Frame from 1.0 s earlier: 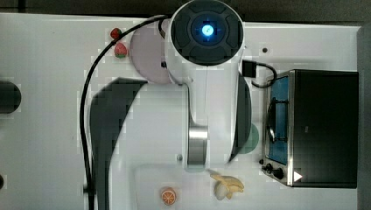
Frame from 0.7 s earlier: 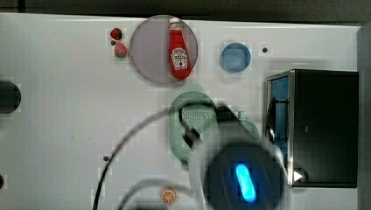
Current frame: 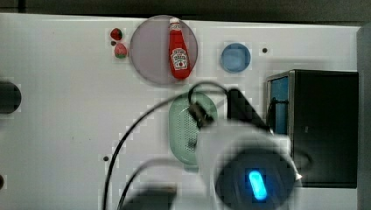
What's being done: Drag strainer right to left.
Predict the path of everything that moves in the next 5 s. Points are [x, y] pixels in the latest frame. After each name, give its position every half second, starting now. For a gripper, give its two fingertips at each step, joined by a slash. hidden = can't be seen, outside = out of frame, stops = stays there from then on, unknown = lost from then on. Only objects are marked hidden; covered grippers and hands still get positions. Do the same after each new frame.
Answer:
green oval strainer: [194, 128] [194, 128] [194, 128] [194, 128] [191, 129] [186, 128] [164, 127] [142, 125] [128, 126] [114, 124] [102, 120]
gripper: [225, 150]/[201, 117] [202, 136]/[191, 111] [193, 133]/[187, 108] [186, 135]/[184, 113] [182, 138]/[179, 115] [170, 139]/[169, 116] [148, 137]/[147, 115] [125, 132]/[124, 109] [112, 137]/[111, 114] [96, 134]/[96, 111] [85, 129]/[85, 105]

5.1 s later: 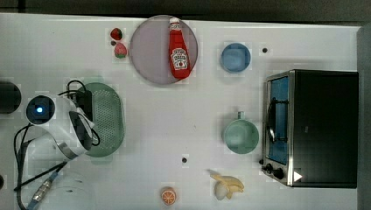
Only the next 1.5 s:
green oval strainer: [100, 120] [88, 122] stops
gripper: [83, 127]/[83, 104] [77, 135]/[76, 112] [73, 136]/[72, 113] [85, 137]/[79, 112]

